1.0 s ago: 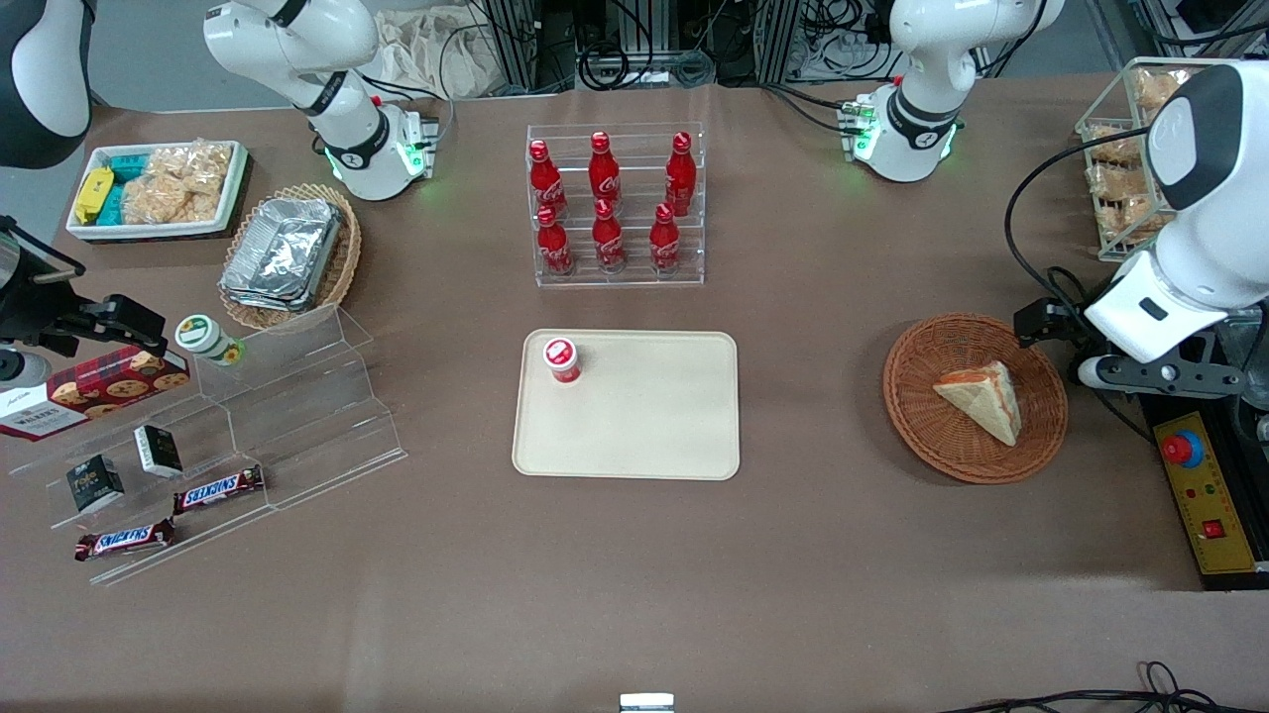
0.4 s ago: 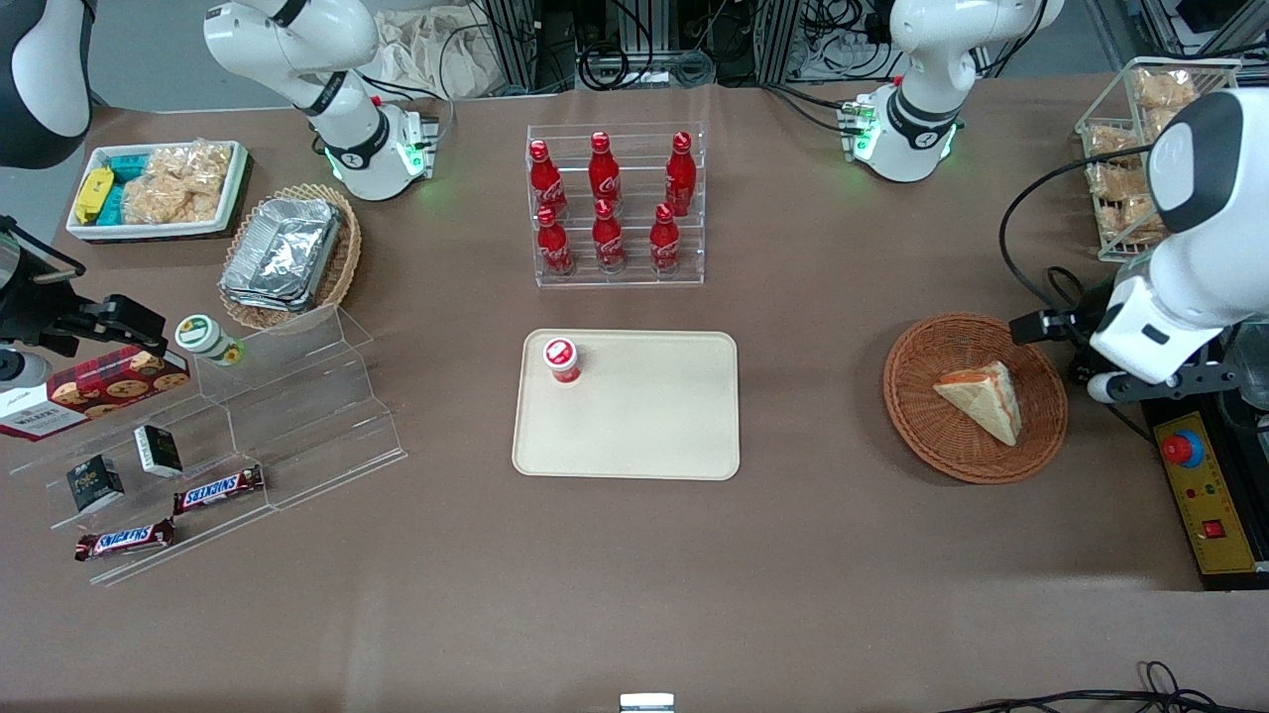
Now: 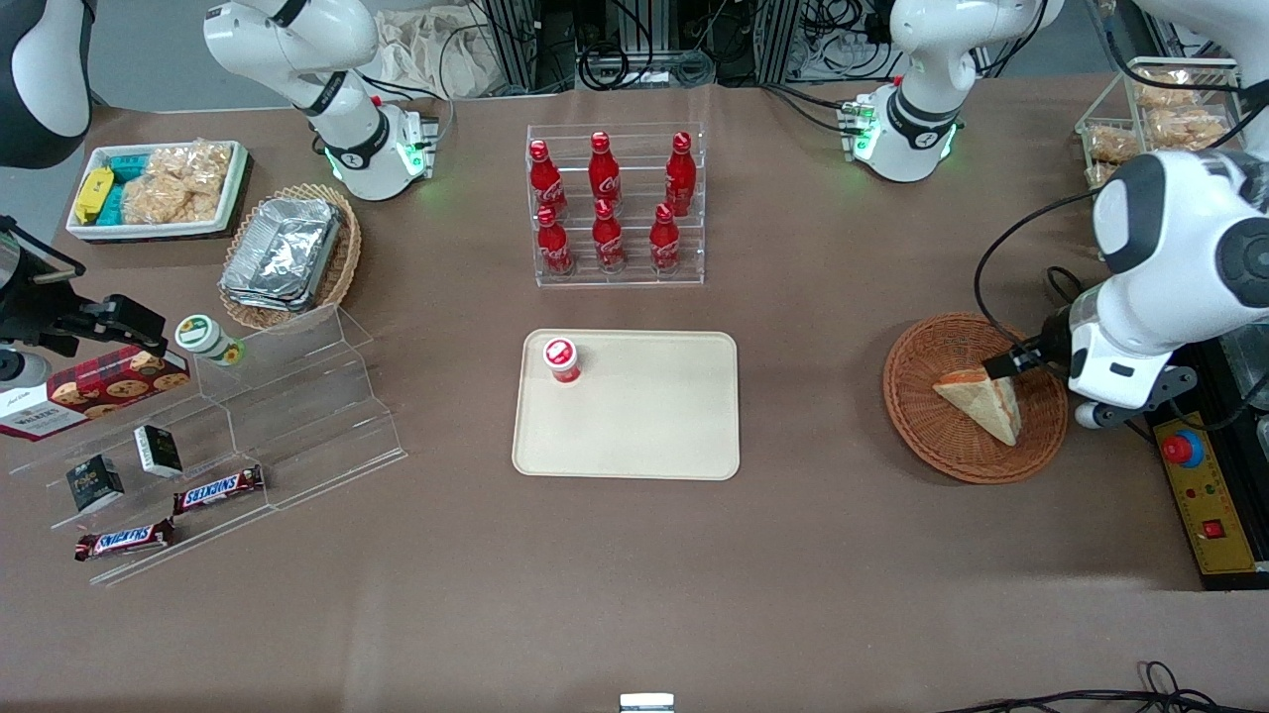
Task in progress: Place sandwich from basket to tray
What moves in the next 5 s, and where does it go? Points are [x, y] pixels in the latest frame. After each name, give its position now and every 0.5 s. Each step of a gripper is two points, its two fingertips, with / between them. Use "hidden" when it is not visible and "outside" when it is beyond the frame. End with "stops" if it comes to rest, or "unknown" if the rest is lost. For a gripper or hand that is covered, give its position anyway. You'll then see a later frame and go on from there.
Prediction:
triangular sandwich: [983, 400] [983, 400] [983, 400] [978, 405] [972, 411] [848, 387] [716, 410] hidden hidden [716, 424] [716, 424]
gripper: [996, 377]/[1050, 350] [987, 392]/[1021, 352] [981, 406]/[1009, 364] [998, 416]/[1008, 397] [997, 416]/[1005, 406] [849, 375]/[862, 370] [707, 384]/[718, 383] [715, 405]/[724, 404] [701, 418]/[740, 416] [749, 403]/[809, 396] [827, 357]/[890, 345]

